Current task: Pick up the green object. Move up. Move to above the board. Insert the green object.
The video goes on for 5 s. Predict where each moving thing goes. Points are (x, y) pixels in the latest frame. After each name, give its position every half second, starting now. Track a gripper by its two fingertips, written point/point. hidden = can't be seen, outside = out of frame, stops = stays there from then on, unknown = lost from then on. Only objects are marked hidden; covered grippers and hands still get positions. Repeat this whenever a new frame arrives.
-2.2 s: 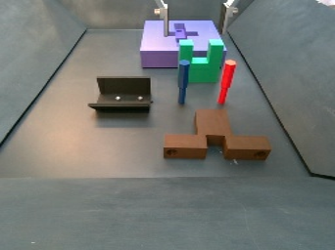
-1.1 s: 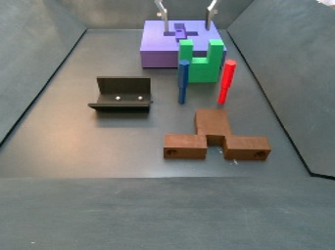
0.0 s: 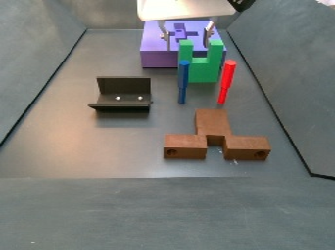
gripper: (168, 48)/(203, 46) (167, 54)/(200, 52) (167, 59)/(200, 57) (165, 56)/(198, 56) (168, 55)/(200, 57) (168, 56)/(200, 58) (170, 58)/(202, 59) (166, 53)/(198, 55) (166, 53)/(199, 53) (166, 55)/(199, 55) (166, 56)/(200, 56)

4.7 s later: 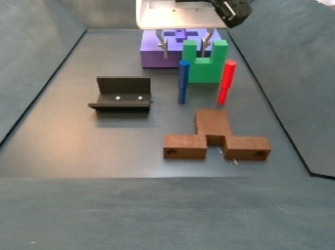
green U-shaped block: (203, 63) (200, 61) (198, 60) (196, 58) (195, 55) (197, 37) (202, 2) hidden hidden hidden (189, 1)
gripper: (166, 56)/(199, 55) (166, 57)/(200, 56) (174, 54)/(189, 54) (173, 51)/(187, 51) (172, 53)/(187, 53) (172, 34)/(188, 34) outside outside outside outside outside

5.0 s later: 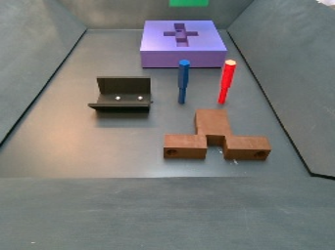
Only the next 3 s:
green U-shaped block: (189, 1) (175, 4) (176, 11) (180, 18) (183, 19) (182, 25) (182, 33)
gripper: outside outside (155, 2)/(168, 3) (160, 10)/(173, 10) (162, 9)/(175, 10) (162, 16)/(175, 17) (163, 27)/(175, 27)

